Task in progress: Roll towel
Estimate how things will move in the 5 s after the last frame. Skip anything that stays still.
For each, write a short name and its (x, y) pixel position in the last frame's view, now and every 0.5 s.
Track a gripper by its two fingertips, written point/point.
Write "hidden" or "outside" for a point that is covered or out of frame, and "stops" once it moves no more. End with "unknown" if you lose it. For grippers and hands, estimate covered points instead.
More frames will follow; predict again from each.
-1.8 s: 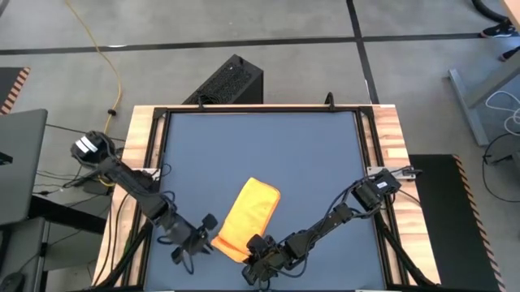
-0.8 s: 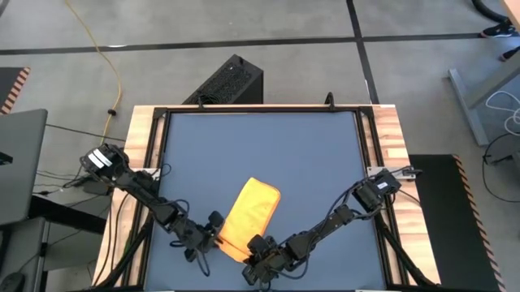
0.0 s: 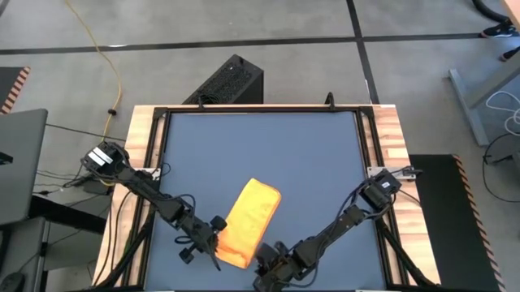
orange towel: (248, 223) (248, 223) (248, 223) (248, 223) (249, 218) (250, 213) stops
robot's left gripper: (216, 253)/(216, 253) (219, 252)/(219, 252) (220, 250)/(220, 250) (218, 252)/(218, 252) (218, 251)/(218, 251) (222, 246)/(222, 246) stops
robot's right gripper: (254, 273)/(257, 268) (247, 262)/(249, 255) (243, 267)/(244, 259) (246, 250)/(249, 243) (251, 237)/(254, 231) (255, 231)/(258, 224) (240, 257)/(241, 249) (241, 261)/(242, 250) (246, 259)/(247, 248) (242, 264)/(242, 252) (245, 259)/(246, 248)

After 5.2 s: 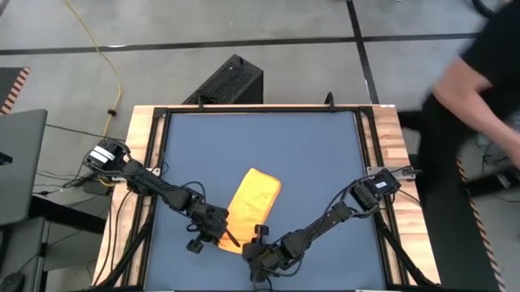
orange towel: (249, 212) (251, 218) (252, 225) stops
robot's left gripper: (219, 246)/(219, 246) (218, 247)/(218, 247) (214, 250)/(214, 250) (217, 247)/(217, 247) (220, 235)/(219, 239) (217, 234)/(214, 239) (228, 252)/(220, 260) (229, 247)/(220, 256) (233, 245)/(225, 254) (234, 241)/(227, 250) (225, 245)/(224, 246)
robot's right gripper: (247, 258)/(248, 249) (246, 265)/(246, 264) (247, 268)/(247, 268) (246, 272)/(247, 272) (252, 268)/(253, 268) (252, 264)/(252, 264) stops

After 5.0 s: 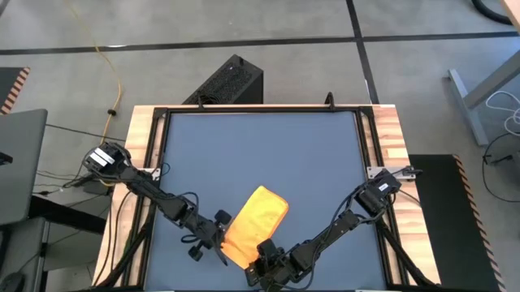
robot's left gripper: (225, 245)/(224, 246) (214, 256)/(214, 256) (213, 249)/(213, 249) (208, 248)/(206, 252) (219, 252)/(214, 257) (230, 255)/(226, 260) (229, 250)/(225, 256) (227, 247)/(223, 252) (227, 249)/(224, 254) (227, 252)/(226, 253) (227, 249)/(227, 249)
robot's right gripper: (251, 264)/(252, 263) (251, 265)/(252, 264) (249, 266)/(252, 264) (249, 265)/(252, 264) (249, 265)/(251, 264) (249, 266)/(251, 264) (249, 266)/(251, 264) (248, 264)/(251, 263) (245, 266)/(249, 263) (244, 265)/(252, 258) (239, 279)/(243, 267)

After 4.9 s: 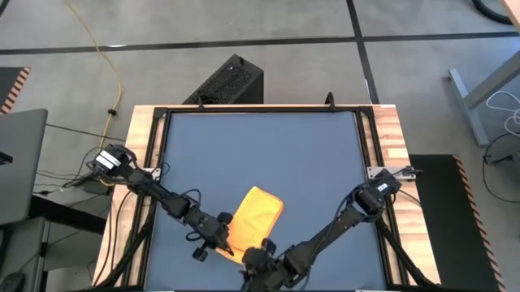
orange towel: (249, 225) (249, 225) (249, 225) (249, 225) (249, 225) (249, 225) (249, 225) (246, 229) (242, 232) stops
robot's left gripper: (228, 249)/(228, 249) (225, 248)/(225, 248) (225, 248)/(225, 248) (224, 249)/(224, 249) (222, 249)/(219, 254) (222, 250)/(215, 257) (223, 246)/(217, 254) (217, 253)/(217, 253) (211, 253)/(211, 254) (211, 250)/(211, 250) (211, 246)/(211, 246)
robot's right gripper: (240, 273)/(246, 262) (244, 276)/(246, 264) (244, 274)/(245, 262) (244, 269)/(246, 257) (250, 263)/(252, 257) (252, 261)/(252, 261) (249, 266)/(249, 265) (249, 270)/(249, 269) (240, 279)/(242, 277) (235, 282)/(238, 274) (231, 275)/(234, 260)

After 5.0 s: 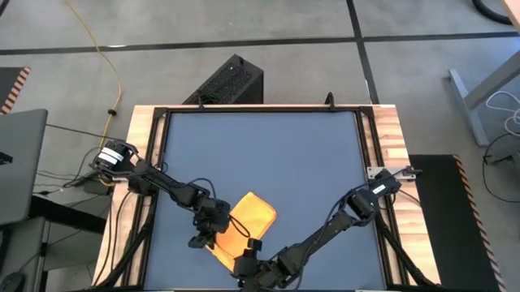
robot's left gripper: (211, 246)/(211, 246) (210, 246)/(210, 246) (212, 245)/(210, 247) (214, 247)/(211, 249) (227, 248)/(224, 250) (224, 258)/(221, 261) (230, 265)/(226, 268) (231, 254)/(221, 263) (229, 249)/(221, 258) (220, 258)/(220, 259) (216, 253)/(216, 253)
robot's right gripper: (231, 275)/(234, 260) (230, 272)/(234, 259) (233, 268)/(234, 265) (235, 275)/(236, 274) (242, 271)/(243, 270) (242, 271)/(243, 270) (242, 272)/(243, 271) (242, 272)/(243, 271) (242, 273)/(243, 272) (241, 274)/(242, 273) (237, 282)/(242, 275)

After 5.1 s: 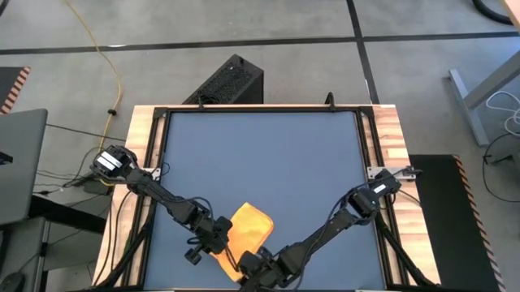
robot's left gripper: (216, 252)/(216, 252) (216, 252)/(216, 252) (216, 249)/(212, 253) (218, 247)/(211, 253) (221, 249)/(217, 253) (224, 255)/(223, 256) (213, 256)/(213, 256) (217, 251)/(217, 251) (219, 247)/(219, 247) (218, 247)/(218, 247) (215, 241)/(210, 245)
robot's right gripper: (237, 283)/(242, 274) (230, 282)/(232, 271) (232, 273)/(235, 262) (230, 266)/(232, 259) (229, 261)/(231, 257) (234, 264)/(235, 263) (232, 274)/(233, 271) (226, 278)/(226, 272) (224, 265)/(224, 251) (225, 261)/(228, 253) (226, 266)/(227, 265)

